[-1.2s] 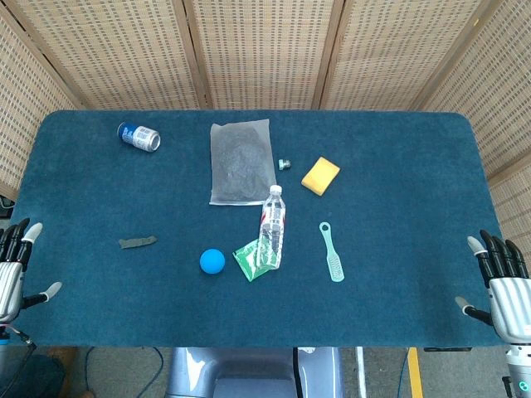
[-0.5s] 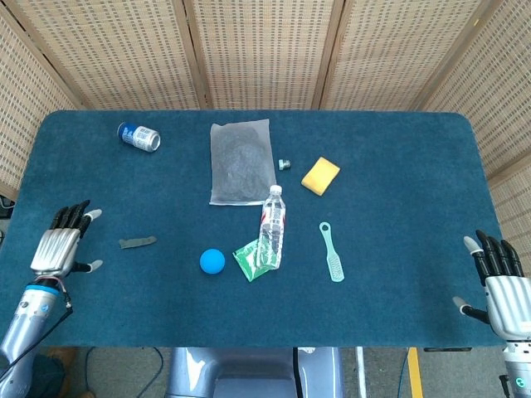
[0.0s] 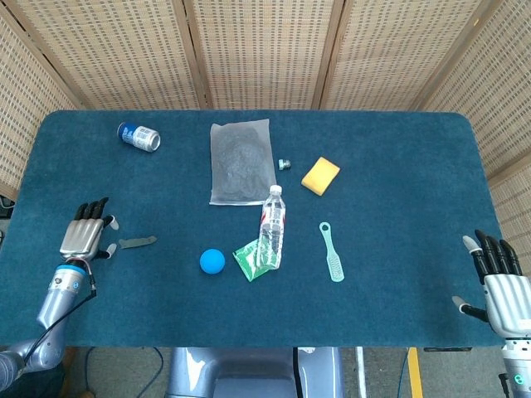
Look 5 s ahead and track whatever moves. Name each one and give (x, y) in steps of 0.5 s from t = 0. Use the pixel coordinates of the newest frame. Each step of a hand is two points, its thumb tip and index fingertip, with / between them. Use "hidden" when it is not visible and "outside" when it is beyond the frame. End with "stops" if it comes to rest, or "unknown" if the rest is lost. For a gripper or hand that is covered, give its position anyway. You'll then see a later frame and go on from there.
dark gray clay strip: (138, 242) (138, 242) (138, 242) (137, 244) (138, 246) (147, 239) (184, 227) (239, 221) (269, 223) (281, 224) (282, 225)
left hand: (114, 245)/(117, 228) (120, 247)/(123, 234) (125, 246)/(127, 236) (127, 246)/(128, 240) (128, 247)/(128, 243) (137, 240)/(137, 236) (177, 228)/(177, 223) (233, 223)/(233, 218) (262, 226)/(262, 219) (274, 228)/(274, 220) (276, 229)/(276, 221)
right hand: (453, 297)/(464, 236) (454, 297)/(465, 236) (454, 297)/(465, 236) (455, 297)/(466, 236) (454, 298)/(465, 237) (445, 296)/(453, 234) (415, 277)/(419, 218) (371, 255)/(365, 210) (333, 241)/(327, 208) (305, 237)/(300, 214) (292, 235)/(287, 221)

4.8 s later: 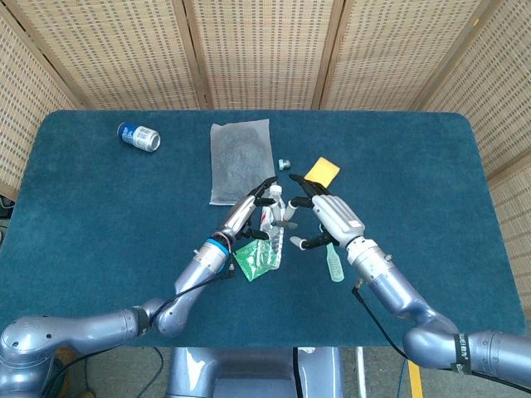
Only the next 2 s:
right hand: (291, 238)/(285, 220) (292, 232)/(288, 222) (291, 233)/(287, 224) (293, 229)/(289, 225) (295, 226)/(290, 223)

